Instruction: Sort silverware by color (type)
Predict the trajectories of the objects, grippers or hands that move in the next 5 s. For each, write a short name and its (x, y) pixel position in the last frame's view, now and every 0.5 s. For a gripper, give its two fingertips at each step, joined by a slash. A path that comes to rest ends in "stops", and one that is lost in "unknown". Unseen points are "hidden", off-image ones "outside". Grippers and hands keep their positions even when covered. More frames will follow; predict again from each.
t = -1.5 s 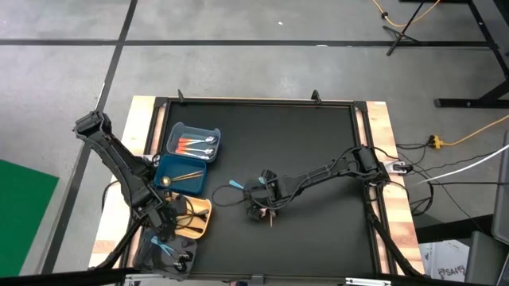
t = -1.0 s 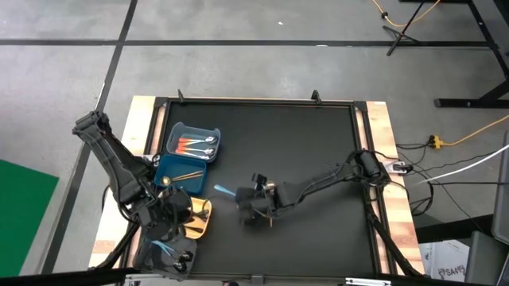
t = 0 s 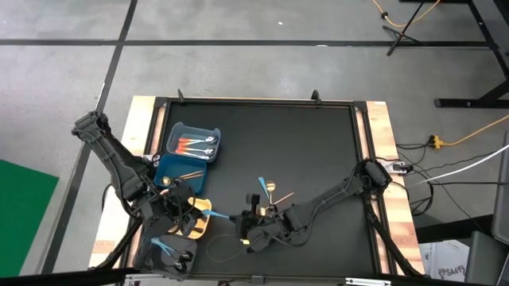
blue-handled spoon: (221, 216) (221, 216) (222, 216) (221, 218) (217, 217) (216, 218) (214, 219) (214, 220) (214, 221) (214, 221) (210, 225)
left gripper: (199, 223)/(202, 208) (199, 223)/(202, 208) (200, 223)/(203, 208) (200, 223)/(203, 208) (200, 223)/(203, 208) (201, 224)/(204, 210) (202, 224)/(205, 212) (203, 221)/(205, 216) (204, 220)/(204, 217) (204, 220)/(204, 217) (201, 223)/(202, 220)
right gripper: (229, 219)/(230, 216) (229, 219)/(230, 216) (230, 219)/(231, 216) (228, 220)/(229, 217) (223, 219)/(224, 216) (220, 220)/(220, 217) (218, 222)/(219, 218) (218, 222)/(219, 219) (219, 222)/(220, 219) (219, 223)/(220, 219) (218, 228)/(220, 220)

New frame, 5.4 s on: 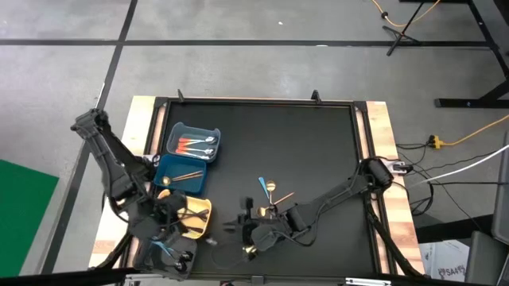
blue-handled spoon: (196, 234) (180, 243) (171, 251) (173, 253) (173, 253) (174, 253) (174, 252) stops
left gripper: (187, 230)/(188, 227) (170, 239)/(171, 236) (160, 246)/(162, 243) (162, 249)/(164, 245) (163, 249)/(165, 245) (162, 251)/(167, 244) (161, 252)/(169, 242) (162, 252)/(172, 239) (170, 248)/(179, 235) (182, 240)/(191, 227) (194, 232)/(201, 218)
right gripper: (224, 231)/(223, 223) (226, 232)/(226, 224) (228, 232)/(227, 225) (228, 232)/(227, 225) (228, 232)/(227, 225) (228, 232)/(227, 225) (229, 231)/(228, 224) (233, 226)/(232, 219) (247, 218)/(247, 209) (266, 214)/(266, 203) (272, 211)/(273, 199)

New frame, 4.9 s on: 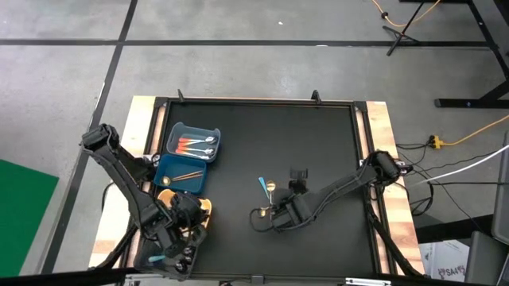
blue-handled spoon: (268, 196) (268, 196) (268, 196) (268, 196) (266, 197) (264, 197) (263, 197) (261, 198) (257, 199) (249, 201) (238, 206)
left gripper: (192, 233)/(200, 219) (199, 226)/(204, 213) (200, 226)/(205, 212) (201, 225)/(207, 211) (201, 225)/(207, 211) (201, 225)/(207, 211) (201, 225)/(207, 211) (201, 225)/(207, 211) (201, 225)/(207, 211) (202, 224)/(208, 210) (203, 221)/(207, 207)
right gripper: (272, 213)/(273, 201) (274, 203)/(274, 191) (270, 203)/(273, 193) (267, 204)/(271, 195) (265, 203)/(269, 197) (264, 201)/(267, 198) (264, 201)/(266, 199) (263, 201)/(265, 199) (261, 202)/(262, 199) (251, 204)/(253, 201) (239, 208)/(241, 205)

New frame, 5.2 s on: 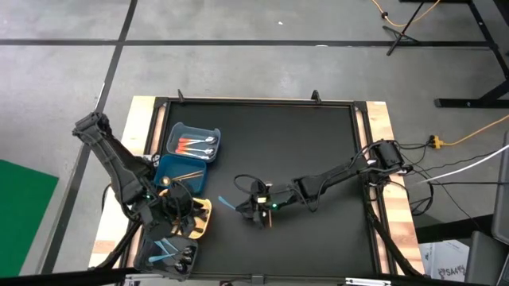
blue-handled spoon: (234, 208) (228, 200) (223, 193) (223, 191) (222, 191) (222, 191) (222, 191) (222, 191) (221, 192) stops
left gripper: (203, 219)/(206, 206) (208, 220)/(214, 207) (213, 218)/(221, 206) (215, 205)/(226, 198) (215, 194)/(228, 194) (215, 192)/(228, 194) (216, 192)/(229, 195) (217, 192)/(229, 195) (217, 192)/(226, 194) (218, 191)/(221, 192) (211, 193)/(214, 194)
right gripper: (235, 210)/(236, 207) (235, 209)/(236, 206) (236, 207)/(237, 204) (246, 203)/(246, 200) (269, 201)/(270, 198) (276, 203)/(277, 199) stops

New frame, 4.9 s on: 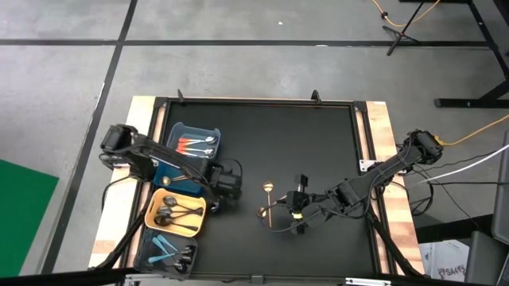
left gripper: (216, 190)/(220, 191) (189, 205)/(192, 205) (169, 229)/(172, 228) (164, 237)/(167, 235) (162, 243)/(165, 241) (166, 244)/(169, 243) (167, 242)/(171, 241) (167, 241)/(171, 239) (165, 245)/(173, 239) (165, 247)/(176, 239) (180, 240)/(191, 231)

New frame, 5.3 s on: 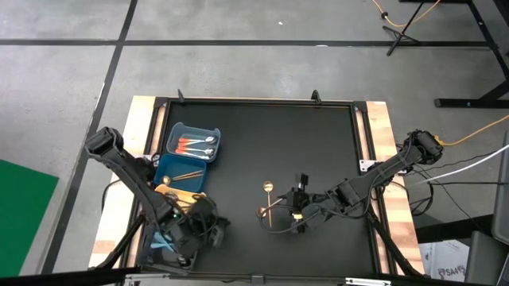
gold spoon: (275, 204) (275, 204) (275, 204) (275, 204) (275, 204) (273, 202) (270, 202) (263, 203) (254, 204) stops
left gripper: (196, 233)/(206, 222) (216, 215)/(223, 203) (220, 214)/(226, 201) (220, 214)/(227, 201) (220, 214)/(227, 201) (221, 214)/(227, 201) (226, 214)/(232, 201) (236, 214)/(241, 202) (240, 214)/(242, 201) (244, 212)/(247, 201) (249, 209)/(249, 205)
right gripper: (276, 207)/(278, 197) (279, 205)/(280, 194) (281, 206)/(281, 194) (282, 205)/(280, 194) (283, 203)/(281, 196) (281, 201)/(280, 198) (277, 202)/(276, 198) (269, 203)/(268, 200) (261, 204)/(260, 201) stops

